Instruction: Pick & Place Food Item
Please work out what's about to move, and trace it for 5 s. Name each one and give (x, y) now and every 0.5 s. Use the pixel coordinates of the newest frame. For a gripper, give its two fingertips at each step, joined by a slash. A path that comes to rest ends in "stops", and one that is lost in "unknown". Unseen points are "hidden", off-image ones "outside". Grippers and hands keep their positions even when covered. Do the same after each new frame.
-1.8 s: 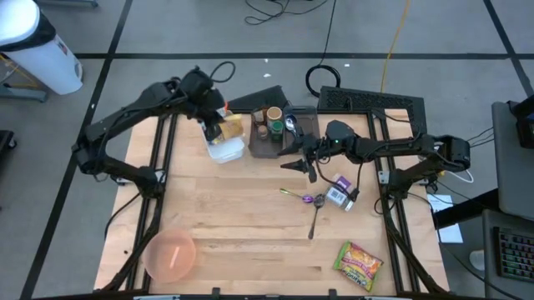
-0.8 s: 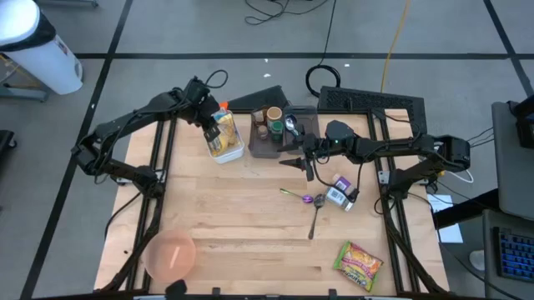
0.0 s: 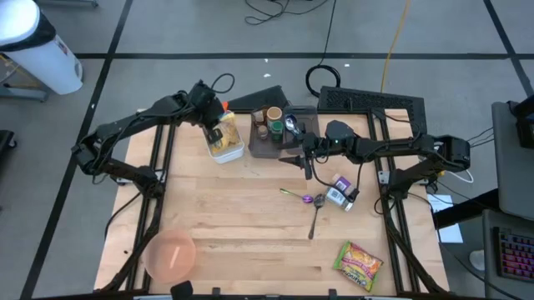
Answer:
robot's left gripper: (220, 121)/(220, 121) (219, 129)/(219, 129) (217, 124)/(218, 125) (216, 109)/(220, 117) (254, 134)/(255, 144) (261, 172)/(260, 183) (264, 182)/(264, 192) (268, 187)/(268, 197) stops
robot's right gripper: (279, 158)/(278, 148) (278, 158)/(278, 148) (278, 158)/(278, 148) (278, 158)/(278, 148) (279, 162)/(278, 152) (287, 182)/(285, 174) (304, 200)/(305, 192) (309, 207)/(307, 198) (309, 205)/(306, 197) (310, 201)/(308, 196) (307, 192)/(306, 192)

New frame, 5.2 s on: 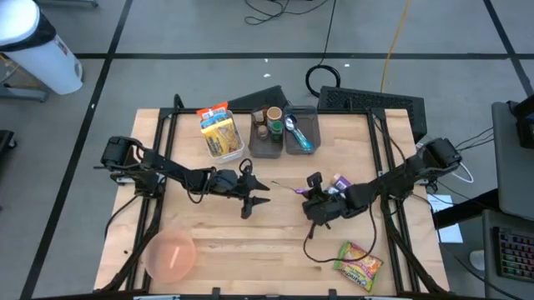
iridescent purple spoon: (291, 188) (289, 198) (287, 200) (283, 196) (282, 196) (281, 196) (279, 197) (279, 196) (278, 196) (277, 196) (281, 192)
robot's right gripper: (303, 192)/(303, 192) (301, 201)/(301, 201) (301, 200)/(301, 200) (297, 193)/(297, 193) (294, 191)/(294, 191) (294, 191)/(294, 191) (294, 191)/(294, 191) (294, 191)/(294, 191) (293, 191)/(293, 191) (290, 192)/(289, 190) (294, 186)/(295, 179)

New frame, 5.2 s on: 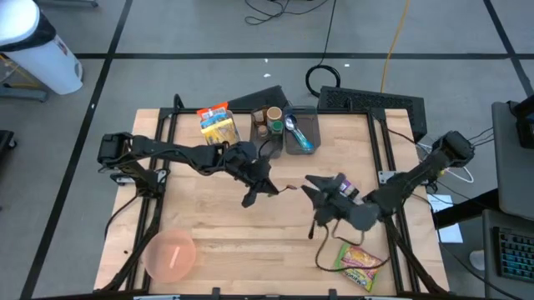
iridescent purple spoon: (282, 191) (292, 165) (296, 160) (300, 158) (303, 157) (303, 157) (303, 157) (305, 150) (313, 129) (311, 122) (305, 120)
robot's left gripper: (278, 194)/(278, 194) (296, 167)/(296, 167) (302, 160)/(302, 160) (306, 158)/(306, 158) (306, 157)/(306, 157) (305, 158)/(305, 158) (305, 156)/(306, 158) (302, 152)/(305, 164) (269, 158)/(270, 170) (250, 159)/(251, 170) (264, 170)/(263, 179)
robot's right gripper: (302, 185)/(306, 176) (308, 187)/(314, 174) (305, 176)/(311, 164) (301, 164)/(307, 153) (302, 160)/(306, 153) (304, 157)/(304, 156) (305, 156)/(305, 156) (308, 150)/(308, 150) (320, 132)/(320, 132) (313, 113)/(313, 113) (303, 114)/(303, 114)

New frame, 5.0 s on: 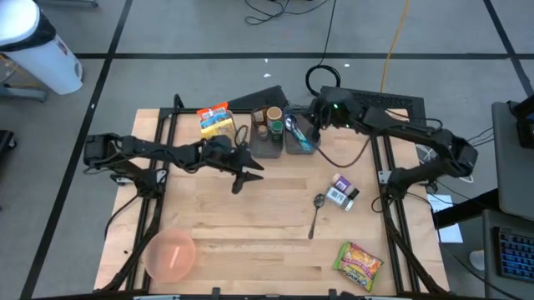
iridescent purple spoon: (305, 120) (300, 122) (298, 123) (296, 123) (293, 123) (291, 124) (291, 125) stops
robot's left gripper: (264, 170)/(263, 179) (268, 172)/(265, 182) (253, 154)/(251, 164) (251, 157)/(249, 167) stops
robot's right gripper: (303, 114)/(303, 114) (299, 117)/(299, 117) (298, 122)/(298, 122) (298, 130)/(298, 130) (297, 125)/(297, 125) (298, 126)/(298, 126) (299, 127)/(299, 127) (300, 127)/(300, 127) (299, 133)/(299, 133) stops

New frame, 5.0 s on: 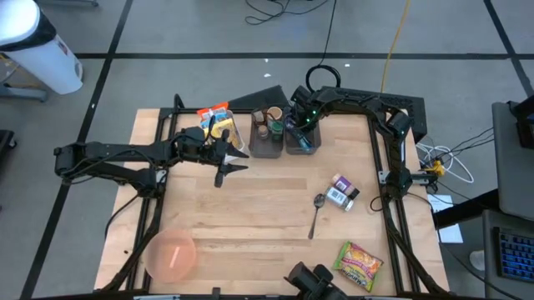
robot's left gripper: (250, 157)/(249, 167) (250, 157)/(249, 167) (249, 158)/(248, 168) (249, 158)/(248, 168) (251, 167)/(249, 177) (261, 176)/(260, 186) (269, 194)/(267, 204) (268, 203)/(265, 213) (271, 190)/(271, 200) (272, 176)/(273, 186) (270, 162)/(272, 172)
robot's right gripper: (300, 135)/(300, 135) (299, 134)/(300, 134) (296, 133)/(300, 130) (296, 137)/(300, 131) (285, 168)/(286, 161) (291, 188)/(289, 179) (297, 216)/(293, 208) (298, 220)/(296, 212) (296, 215)/(296, 209) (292, 199)/(292, 190) (299, 183)/(301, 169)

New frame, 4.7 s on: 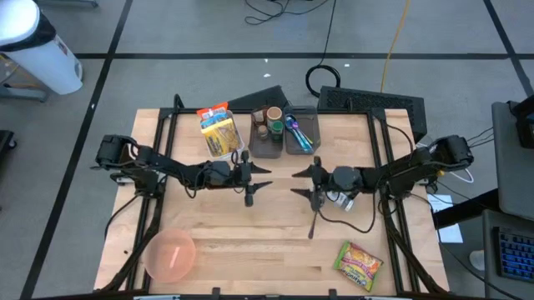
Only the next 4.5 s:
purple-label spice jar: (345, 185) (345, 185) (345, 185) (345, 185) (344, 185) (343, 185) (341, 183) (339, 182) (330, 180) (312, 177)
robot's left gripper: (272, 172)/(273, 182) (270, 158)/(271, 167) (269, 155)/(270, 165) (269, 164)/(270, 173) (270, 176)/(270, 185) (270, 187)/(269, 197) (270, 189)/(268, 199) (270, 186)/(269, 196) (272, 170)/(273, 178) (277, 156)/(279, 167)
robot's right gripper: (290, 190)/(291, 177) (311, 183)/(314, 171) (342, 188)/(349, 178) (350, 196)/(358, 188) (350, 199)/(357, 190) (352, 199)/(357, 192) (353, 202)/(357, 194) (353, 198)/(357, 190) (332, 189)/(334, 179) (316, 188)/(316, 177)

